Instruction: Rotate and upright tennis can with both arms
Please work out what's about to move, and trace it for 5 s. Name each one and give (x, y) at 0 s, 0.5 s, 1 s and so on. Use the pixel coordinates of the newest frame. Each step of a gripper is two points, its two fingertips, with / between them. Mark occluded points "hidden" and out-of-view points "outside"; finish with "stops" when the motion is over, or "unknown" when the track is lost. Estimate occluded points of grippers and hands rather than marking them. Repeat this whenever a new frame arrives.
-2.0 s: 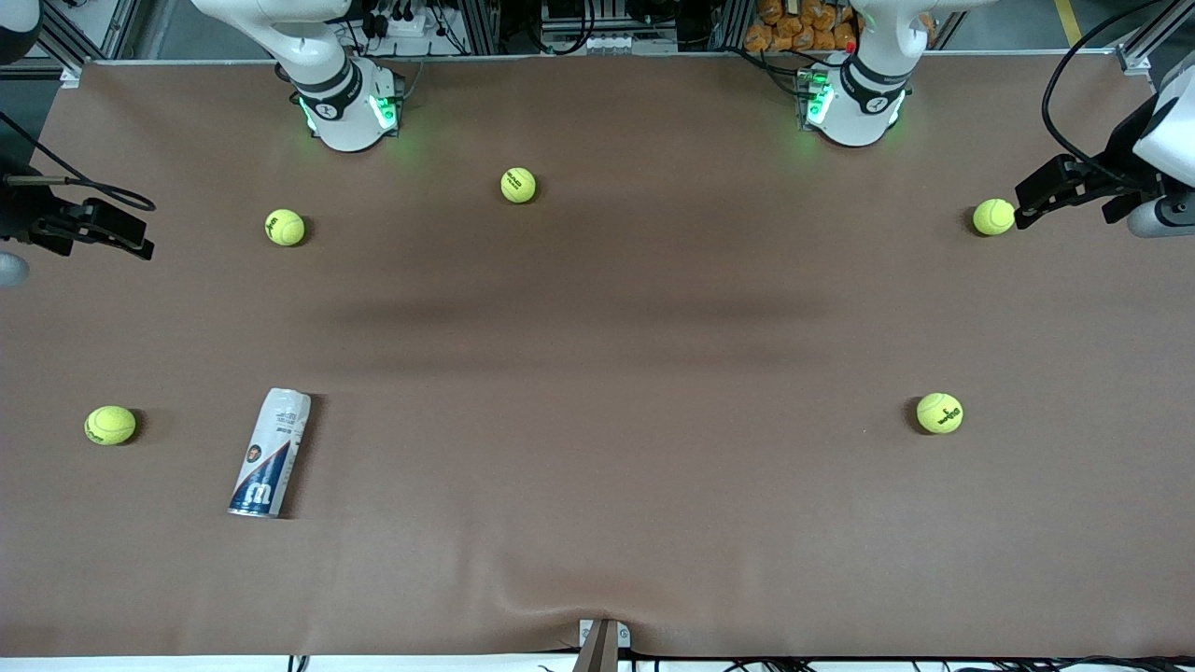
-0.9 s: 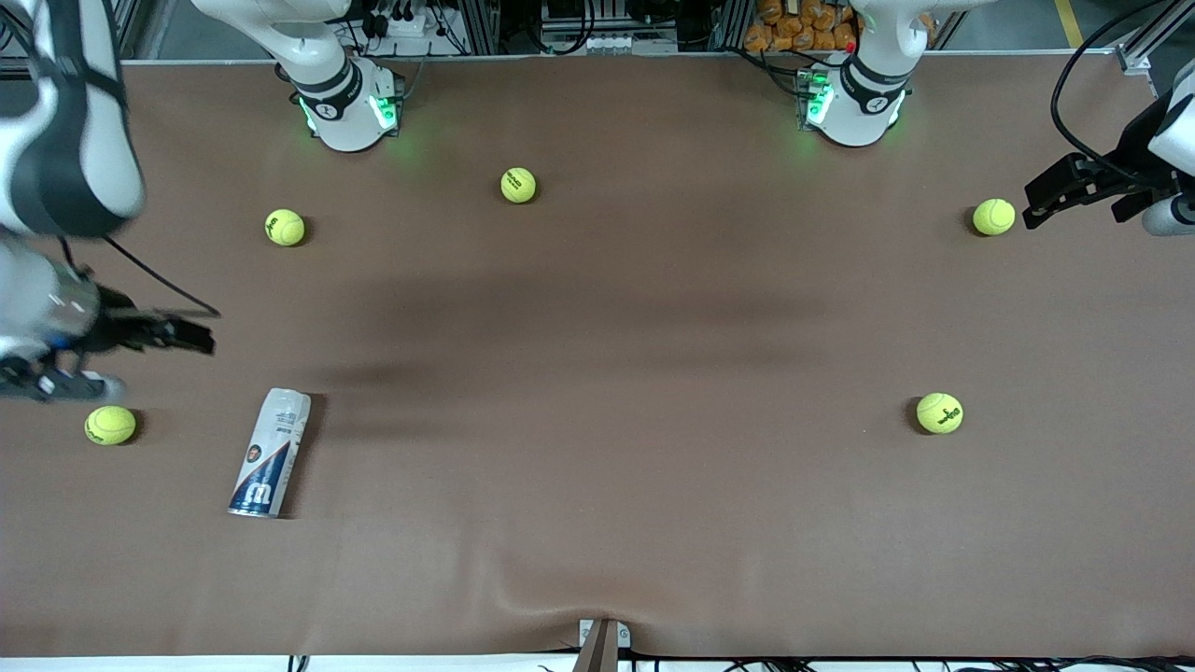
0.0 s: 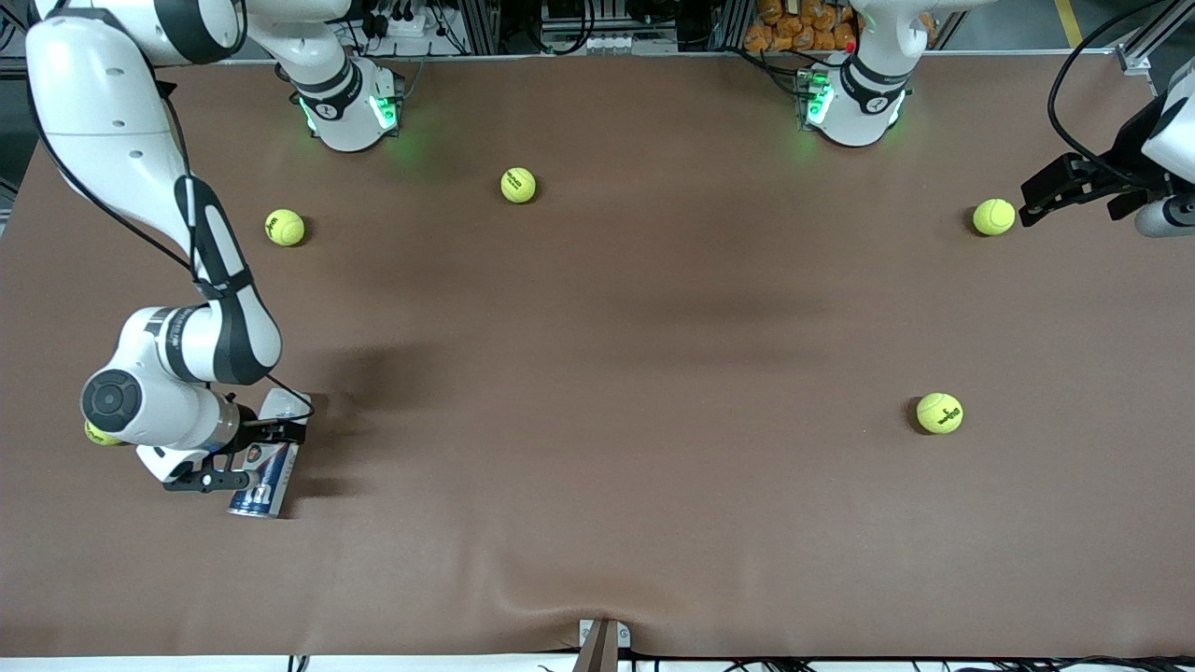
white and blue tennis can: (269, 454) (268, 455) (250, 472) (272, 482) (408, 453) (534, 410) (551, 410) stops
robot's left gripper: (1026, 221)/(1107, 213) (1024, 223)/(1105, 216) (1020, 228)/(1100, 221) (1016, 233)/(1095, 226) (1014, 236)/(1092, 229) (1003, 252)/(1074, 244) (944, 295)/(1001, 283) (870, 335)/(913, 320) (717, 406)/(746, 385) (618, 413)/(643, 390) (607, 422)/(620, 410)
robot's right gripper: (247, 439)/(297, 438) (259, 441)/(304, 437) (236, 464)/(275, 447) (234, 496)/(273, 458) (398, 468)/(416, 421) (543, 427)/(541, 383) (570, 430)/(564, 389) (567, 439)/(561, 392) (512, 432)/(515, 378) (314, 487)/(351, 431) (169, 447)/(232, 400)

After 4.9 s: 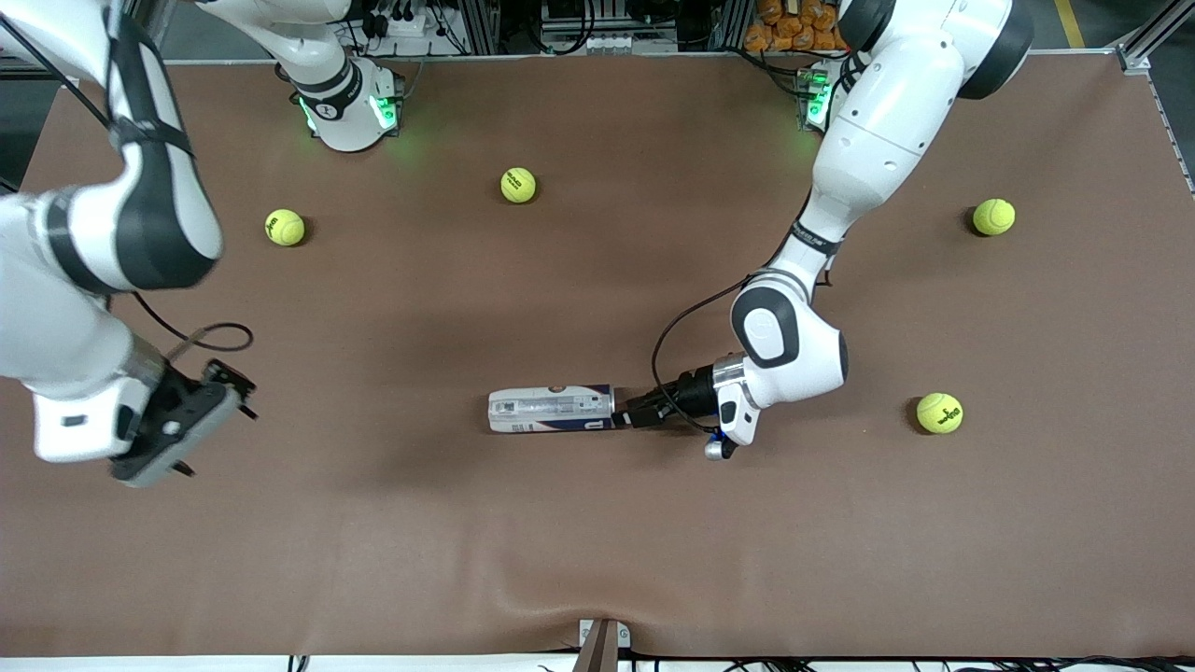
white and blue tennis can: (553, 409) (550, 412) (543, 407) (562, 400) (644, 372) (627, 344) (607, 315) (600, 308) stops
robot's left gripper: (613, 421)/(627, 407) (595, 420)/(607, 408) (583, 419)/(584, 417) (590, 410)/(592, 409) (645, 372)/(648, 372) (621, 315)/(625, 315) (582, 309)/(586, 308) (555, 316)/(595, 310) (603, 307)/(667, 289) (785, 311)/(852, 279) (937, 285)/(1010, 264)
robot's right gripper: (190, 469)/(248, 417) (123, 347)/(198, 324) (37, 253)/(111, 252) (51, 226)/(121, 233) (43, 227)/(114, 234) (18, 224)/(95, 234) (19, 226)/(96, 236) (16, 225)/(93, 236) (21, 227)/(99, 236) (22, 228)/(100, 237) (7, 225)/(86, 236)

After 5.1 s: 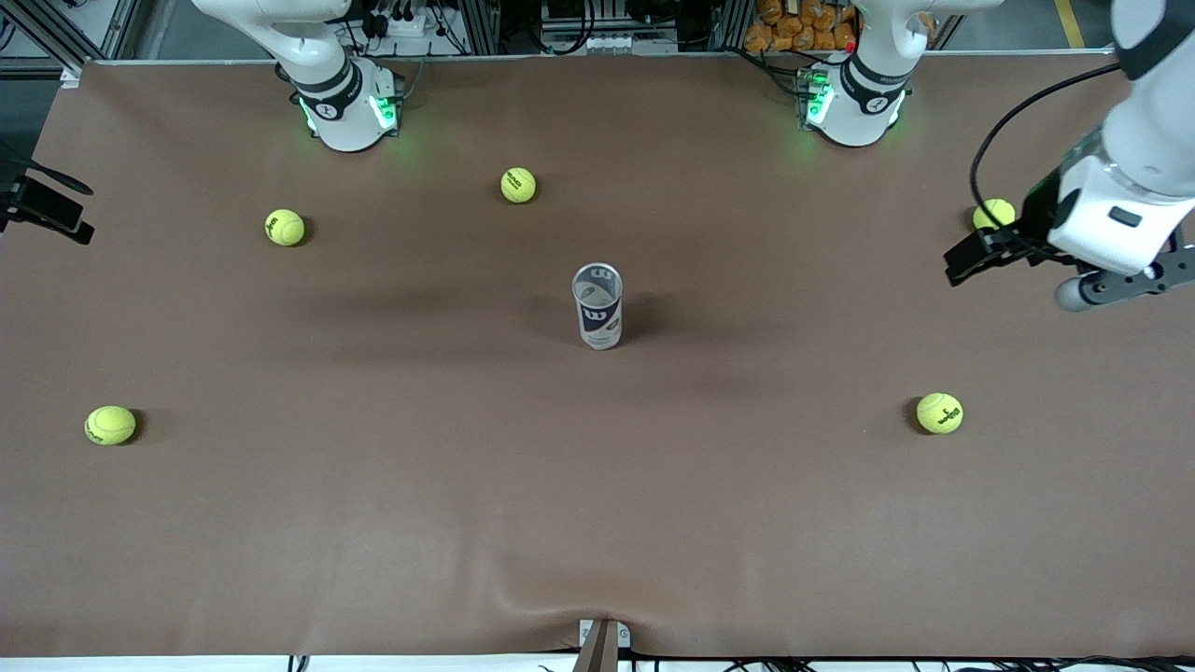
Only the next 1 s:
robot's left gripper: (952, 279)/(1024, 260) (953, 232)/(1025, 219) (986, 224)/(1059, 214)

